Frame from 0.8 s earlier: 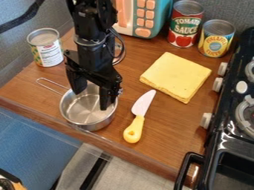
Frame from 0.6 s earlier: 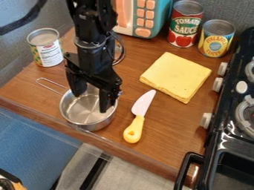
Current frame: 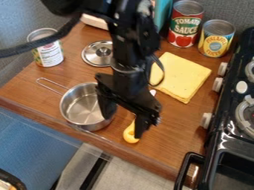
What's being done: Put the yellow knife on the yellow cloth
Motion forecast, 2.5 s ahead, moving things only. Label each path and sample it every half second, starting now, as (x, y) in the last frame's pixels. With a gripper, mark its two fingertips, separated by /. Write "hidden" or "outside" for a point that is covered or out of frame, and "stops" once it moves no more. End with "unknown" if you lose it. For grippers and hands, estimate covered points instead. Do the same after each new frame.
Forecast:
toy knife with yellow handle: (139, 116) (140, 116) (141, 116) (148, 110) (168, 83) (178, 74)
black robot gripper: (107, 118)/(138, 138) (115, 130)/(145, 146) (122, 138)/(148, 151) (130, 132)/(151, 143) (151, 104)/(171, 115) (163, 93)/(180, 101)

